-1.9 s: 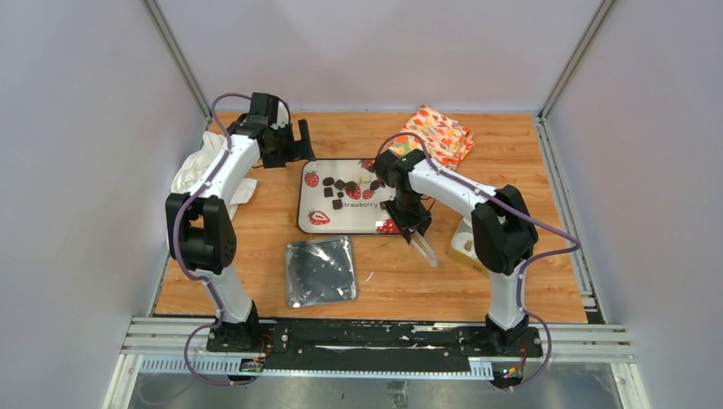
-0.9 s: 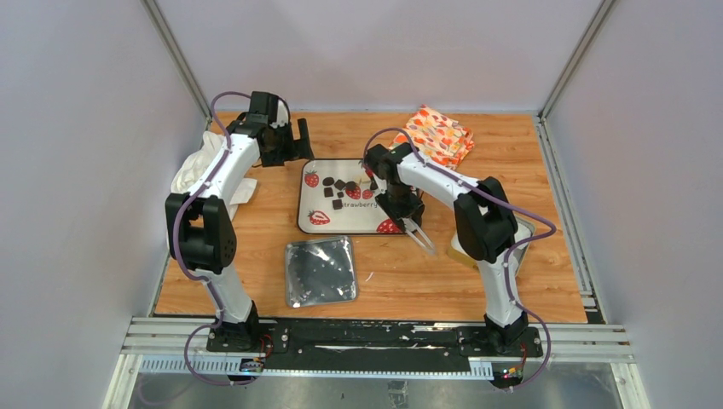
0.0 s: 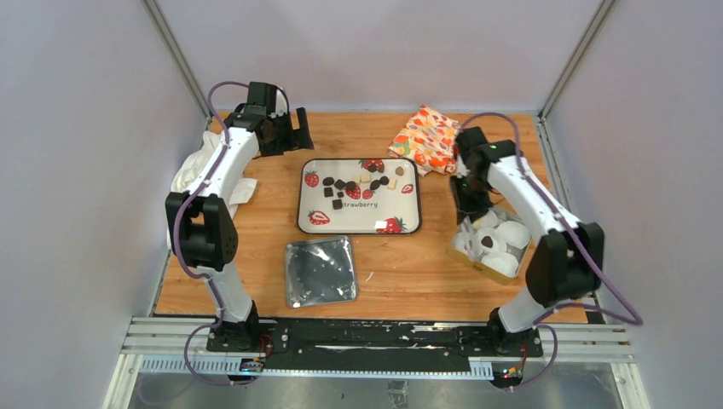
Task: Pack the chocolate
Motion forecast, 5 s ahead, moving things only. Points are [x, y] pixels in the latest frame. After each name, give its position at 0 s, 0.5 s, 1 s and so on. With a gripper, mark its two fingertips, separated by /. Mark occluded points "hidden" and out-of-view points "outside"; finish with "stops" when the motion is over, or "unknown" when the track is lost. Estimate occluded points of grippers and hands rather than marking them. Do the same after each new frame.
metal tongs: [467, 224] [502, 260] [503, 256] [503, 255] [503, 255] [500, 251] [492, 239] [441, 230] [418, 223] [407, 218] [400, 216]
robot's right gripper: [460, 223]/[467, 222] [499, 258]/[506, 263] [497, 254]/[504, 258] [498, 253]/[507, 258] [497, 253]/[507, 259] [497, 251]/[506, 257] [490, 234]/[499, 238] [432, 227]/[440, 226] [409, 226]/[418, 224] [399, 218]/[411, 216] [393, 216]/[405, 215]

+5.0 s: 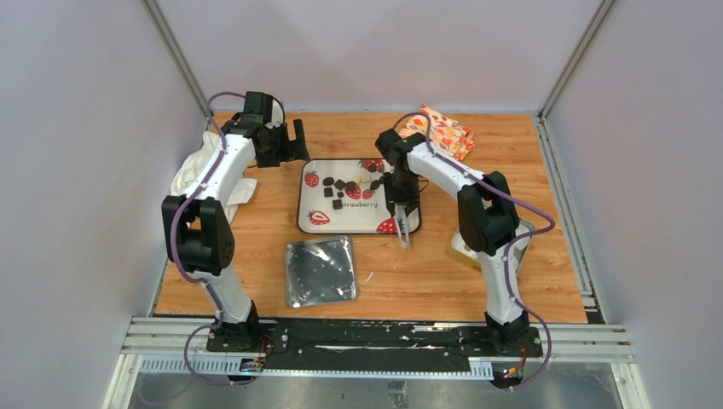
metal tongs: [400, 216] [399, 212] [401, 214] [430, 222] [463, 247] [472, 271] [479, 293] [478, 291] [477, 276] [460, 220] [469, 170]
robot's right gripper: [393, 216]/[405, 215] [392, 211]/[403, 210] [400, 213]/[402, 213] [425, 220]/[431, 220] [481, 259]/[488, 263] [481, 290]/[487, 295] [480, 287]/[487, 293] [477, 283]/[488, 292] [480, 275]/[481, 276] [462, 215]/[463, 215] [472, 169]/[473, 169]

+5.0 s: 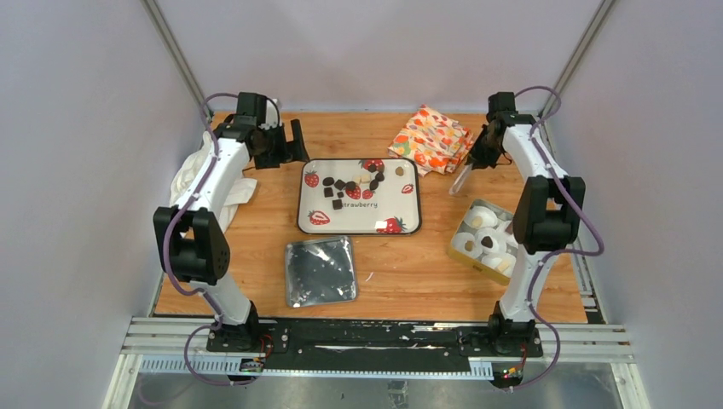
metal tongs: [468, 169] [483, 177] stops
pink rabbit lid with silver underside: [321, 271] [321, 271] [321, 271] [323, 271] [338, 285] [376, 241] [413, 206] [414, 202] [404, 200] [396, 188] [380, 173]
robot's left gripper: [280, 165]/[308, 159] [274, 175]/[304, 170] [266, 176]/[299, 168] [252, 185]/[284, 172] [251, 186]/[283, 175] [280, 156]/[312, 156] [357, 166]/[385, 182] [361, 185]/[386, 198] [382, 197]/[392, 198] [387, 190]/[388, 190] [369, 167]/[372, 168]
robot's right gripper: [471, 166]/[471, 167] [471, 160]/[494, 175] [359, 216]/[383, 205] [351, 257]/[366, 246] [357, 254]/[357, 254] [388, 211]/[388, 211] [456, 185]/[456, 185] [454, 182]/[454, 182] [437, 182]/[437, 182] [430, 181]/[434, 182] [505, 170]/[516, 175]

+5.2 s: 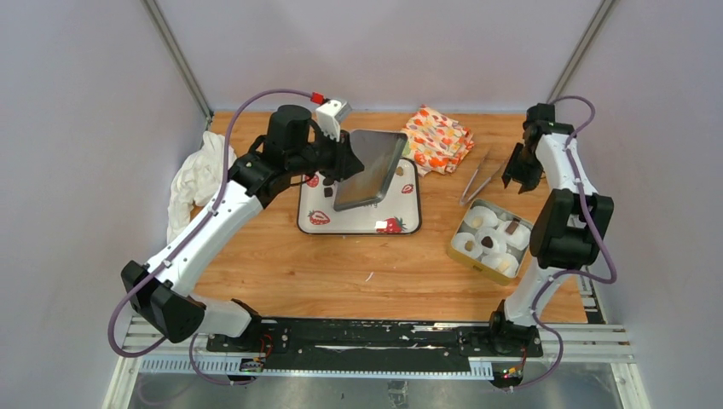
pink rabbit lid with silver underside: [371, 169] [371, 170] [389, 174] [413, 159] [427, 151] [438, 162] [436, 166] [446, 159] [445, 149] [429, 146] [413, 152]
yellow tin with white paper cups: [490, 241] [481, 247] [466, 254] [458, 256] stops
brown rectangular chocolate: [511, 227] [503, 235] [489, 244] [481, 247] stops
white square chocolate: [503, 266] [492, 273] [473, 281] [463, 285] stops
robot's left gripper: [361, 165]/[364, 166] [360, 163]/[363, 165] [376, 170]/[379, 172] [411, 154]/[414, 157] [422, 158]/[424, 162] [430, 167]/[431, 170] [432, 165]/[433, 169] [422, 146]/[437, 179] [346, 97]/[380, 116] [375, 143]/[387, 141] [390, 143]/[387, 138]
robot's right gripper: [508, 187]/[520, 192] [515, 225]/[530, 236] [487, 234]/[500, 249] [515, 156]/[537, 179] [477, 154]/[488, 180] [461, 152]/[467, 183] [443, 163]/[447, 181] [445, 165]/[446, 166] [453, 155]/[453, 157] [437, 152]/[437, 153] [427, 160]/[427, 161]

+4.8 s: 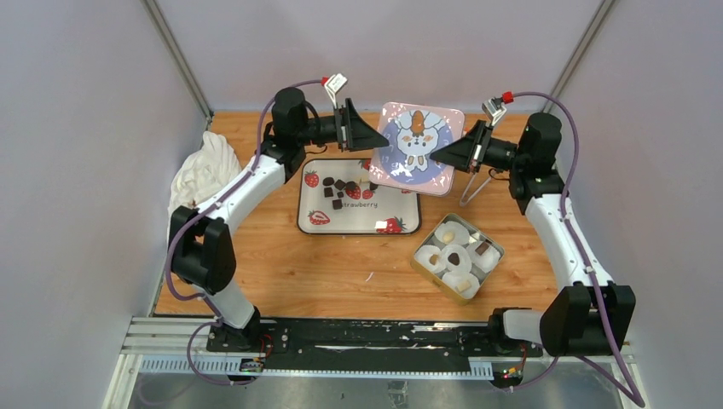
pink rabbit lid with silver underside: [416, 148] [410, 156] [409, 163] [436, 189] [453, 216] [452, 232] [449, 240] [451, 245] [457, 251] [447, 247] [444, 245]
yellow tin with white paper cups: [458, 256] [458, 256] [458, 256] [458, 256] [458, 256] [458, 256] [458, 256] [459, 259] [477, 270] stops
white square chocolate: [463, 285] [463, 285] [463, 285] [463, 285] [463, 285] [463, 285] [463, 285] [466, 287] [489, 296] [495, 298] [496, 298]
robot's left gripper: [383, 145]/[389, 142] [392, 145]/[388, 140] [391, 142]/[389, 140] [389, 147]/[378, 129] [380, 160]/[397, 148] [398, 197]/[419, 195] [406, 216]/[424, 218] [415, 227]/[433, 232] stops
robot's right gripper: [430, 156]/[430, 157] [425, 166]/[425, 166] [425, 169]/[425, 170] [457, 176]/[457, 177] [461, 226]/[462, 228] [457, 238]/[457, 240] [455, 244]/[456, 246] [457, 252]/[457, 253] [465, 257]/[466, 260] [473, 267]/[473, 267] [467, 248]/[479, 264]

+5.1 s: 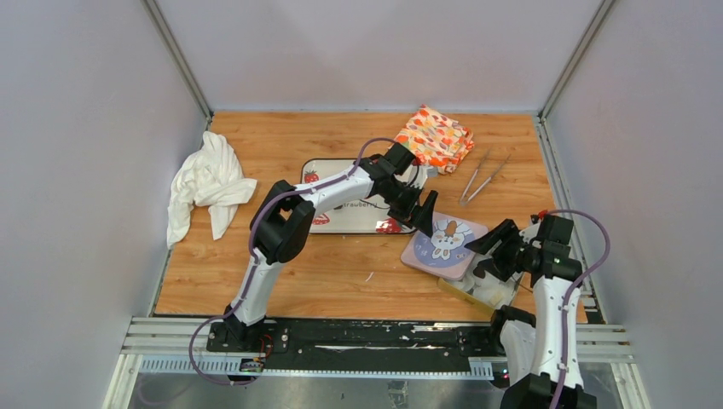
pink rabbit lid with silver underside: [444, 245] [444, 245] [446, 242] [486, 195] [531, 192] [551, 195] [545, 195] [533, 195] [517, 193] [489, 192] [458, 202]
yellow tin with white paper cups: [481, 272] [481, 272] [481, 272] [483, 269] [483, 269] [483, 269] [472, 263] [453, 253] [442, 245] [436, 240] [436, 240]
brown rectangular chocolate: hidden hidden hidden [505, 256] [505, 256] [505, 256] [495, 251] [477, 241] [465, 233] [460, 227] hidden
white square chocolate: [496, 298] [496, 298] [496, 298] [495, 297] [495, 297] [495, 297] [483, 291] [461, 279] [449, 270] [443, 263] [443, 263]
robot's left gripper: [413, 228]/[432, 235] [411, 228]/[431, 236] [412, 233]/[431, 240] [420, 203]/[439, 212] [435, 218]/[458, 233] [442, 232]/[463, 248] [429, 228]/[450, 244] [405, 212]/[425, 230] [393, 201]/[414, 219] [397, 188]/[422, 208] [390, 190]/[409, 187]
robot's right gripper: [467, 245]/[478, 262] [460, 238]/[468, 254] [462, 243]/[462, 244] [486, 196]/[487, 198] [569, 180]/[571, 182] [563, 185]/[565, 187] [556, 187]/[558, 189] [541, 191]/[542, 193] [523, 189]/[525, 191] [501, 188]/[503, 190] [460, 203]/[460, 204]

